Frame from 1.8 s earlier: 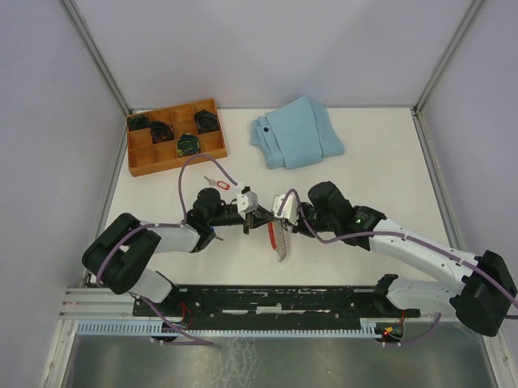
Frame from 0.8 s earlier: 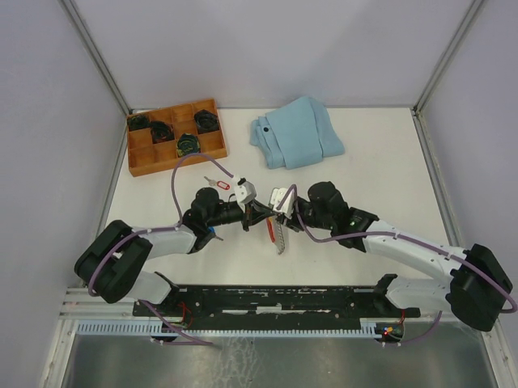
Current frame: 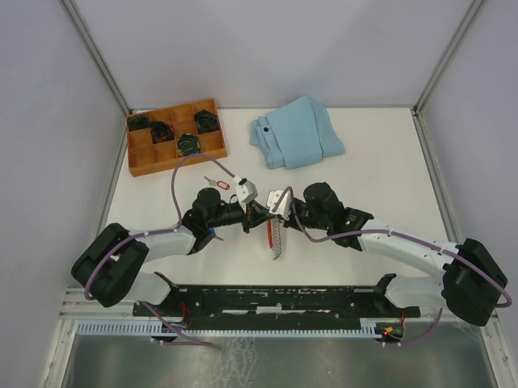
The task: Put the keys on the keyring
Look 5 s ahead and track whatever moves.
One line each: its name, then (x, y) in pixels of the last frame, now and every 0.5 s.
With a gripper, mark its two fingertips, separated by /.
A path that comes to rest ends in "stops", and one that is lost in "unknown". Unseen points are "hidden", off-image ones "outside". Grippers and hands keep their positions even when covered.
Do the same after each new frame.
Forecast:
robot's left gripper: (275, 215)/(275, 215) (276, 212)/(276, 212) (276, 212)/(276, 212) (275, 208)/(275, 208) (277, 208)/(277, 208) (271, 203)/(273, 206) (262, 212)/(269, 218) (263, 224)/(270, 229) (260, 229)/(269, 234) stops
robot's right gripper: (277, 214)/(277, 214) (279, 213)/(279, 213) (280, 214)/(280, 214) (279, 213)/(279, 213) (278, 216)/(278, 216) (280, 217)/(280, 217) (278, 220)/(278, 220) (287, 221)/(287, 221) (296, 217)/(303, 210) (292, 224)/(300, 218) (285, 228)/(288, 227)

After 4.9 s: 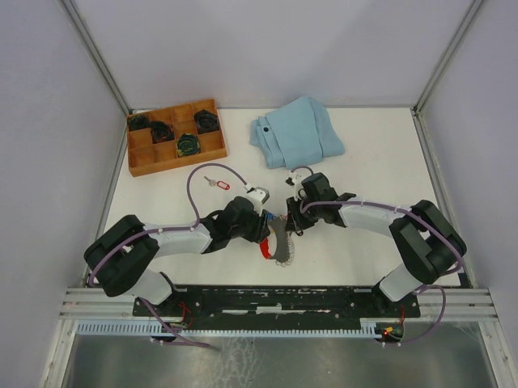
robot's left gripper: (262, 229)/(269, 232) (263, 228)/(269, 231) (263, 228)/(269, 231) (263, 228)/(269, 231) (260, 229)/(266, 231) (258, 223)/(266, 226) (261, 227)/(267, 229) (274, 235)/(276, 236) (273, 237)/(275, 238) (273, 237)/(275, 238) (269, 228)/(272, 230)

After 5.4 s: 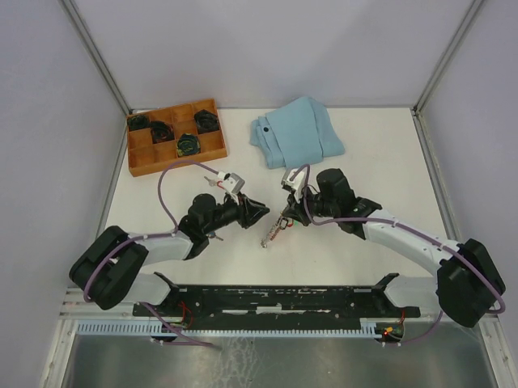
metal keyring holder with red handle: (276, 230) (275, 233) (275, 237) stops
robot's left gripper: (266, 206)/(269, 209) (268, 209)/(271, 215) (270, 217)/(272, 224) (273, 219)/(274, 223) (274, 222)/(274, 222) (269, 220)/(269, 220) (271, 219)/(271, 219) (269, 222)/(269, 222) (270, 223)/(270, 223) (270, 223)/(270, 223) (256, 197)/(264, 205)
robot's right gripper: (282, 213)/(282, 213) (278, 215)/(278, 215) (275, 218)/(275, 218) (274, 221)/(274, 221) (274, 223)/(274, 223) (278, 222)/(278, 217) (274, 219)/(274, 213) (274, 222)/(274, 220) stops

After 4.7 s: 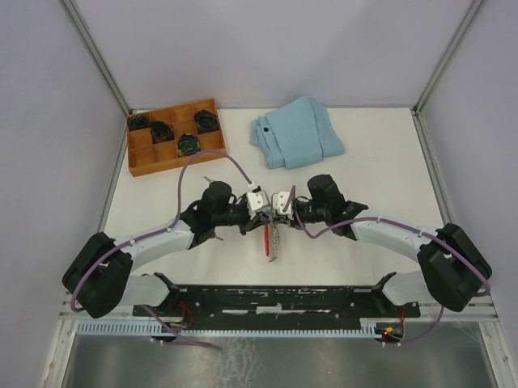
key with blue tag: (214, 234) (214, 234) (214, 234) (214, 234) (214, 234) (214, 234) (214, 234) hidden hidden hidden (262, 228)
robot's left gripper: (269, 218)/(270, 221) (247, 193)/(258, 199) (211, 212)/(232, 210) (196, 227)/(210, 219) (201, 233)/(209, 227) (206, 232)/(210, 229) (206, 232)/(206, 232) (204, 229)/(204, 229) (228, 212)/(228, 212) (252, 213)/(252, 213) (264, 223)/(264, 223)
robot's right gripper: (272, 221)/(272, 221) (277, 225)/(277, 225) (277, 220)/(277, 220) (277, 219)/(277, 219) (276, 220)/(276, 220) (276, 221)/(276, 221) (275, 224)/(275, 224) (275, 224)/(275, 224) (276, 223)/(276, 223) (282, 221)/(282, 221) (284, 227)/(284, 227)

